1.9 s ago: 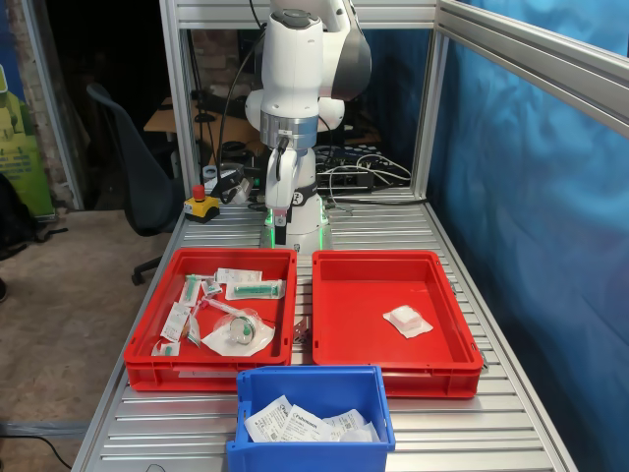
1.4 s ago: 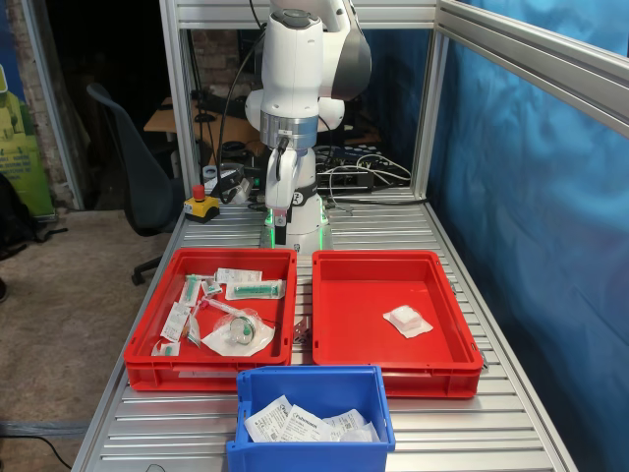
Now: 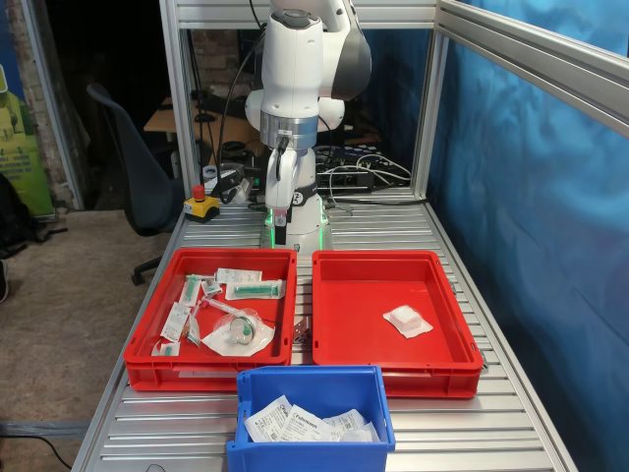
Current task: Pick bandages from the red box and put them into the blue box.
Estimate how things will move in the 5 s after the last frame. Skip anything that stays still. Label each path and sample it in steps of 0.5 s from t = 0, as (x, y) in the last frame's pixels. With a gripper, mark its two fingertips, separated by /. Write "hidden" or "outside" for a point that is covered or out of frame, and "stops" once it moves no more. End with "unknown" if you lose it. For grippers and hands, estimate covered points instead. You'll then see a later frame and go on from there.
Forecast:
robot gripper: (280, 244)/(283, 229) (283, 245)/(286, 230) (303, 254)/(303, 239) (330, 273)/(329, 256) (355, 299)/(351, 280) (376, 320)/(370, 300) (394, 327)/(385, 308) (409, 327)/(396, 309) (413, 331)/(399, 312) (417, 334)/(402, 316) (416, 331)/(404, 318)

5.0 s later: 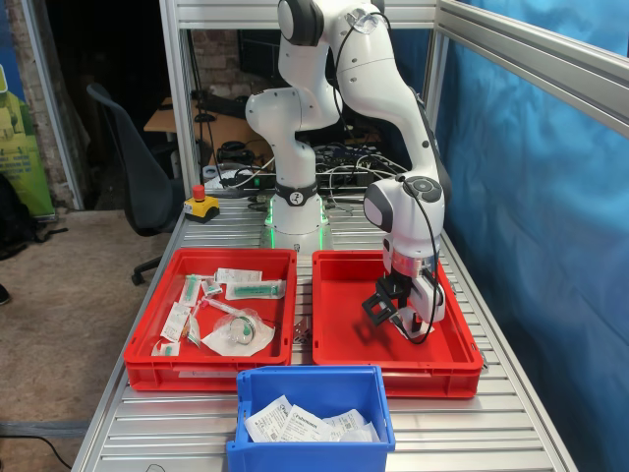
white bandage packet: (411, 323) (411, 319) (411, 318) (401, 313) (371, 286) (342, 276) (315, 272) (287, 267) (289, 300) (304, 323) (317, 337)
robot gripper: (416, 331)/(404, 318) (412, 325)/(408, 322) (412, 324)/(409, 322) (402, 317)/(399, 314) (370, 287)/(369, 284) (341, 275)/(340, 272) (313, 270)/(313, 267) (286, 265)/(286, 263) (287, 298)/(288, 295) (302, 322)/(303, 318) (316, 336)/(316, 332)

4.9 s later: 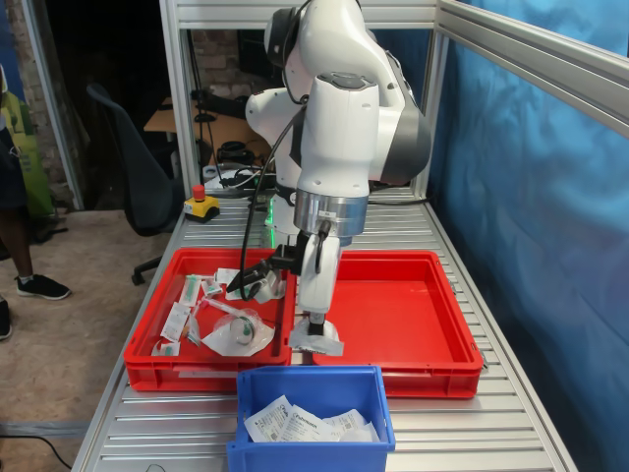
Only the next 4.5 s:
white bandage packet: (316, 337) (319, 336) (319, 365) (317, 414) (319, 426) (320, 433) stops
robot gripper: (316, 336)/(316, 332) (318, 335)/(318, 331) (319, 341)/(319, 329) (317, 351)/(318, 325) (317, 355)/(318, 322) (323, 356)/(324, 318) (338, 340)/(337, 304) (342, 287)/(340, 258) (311, 253)/(312, 231) (287, 225)/(289, 209)

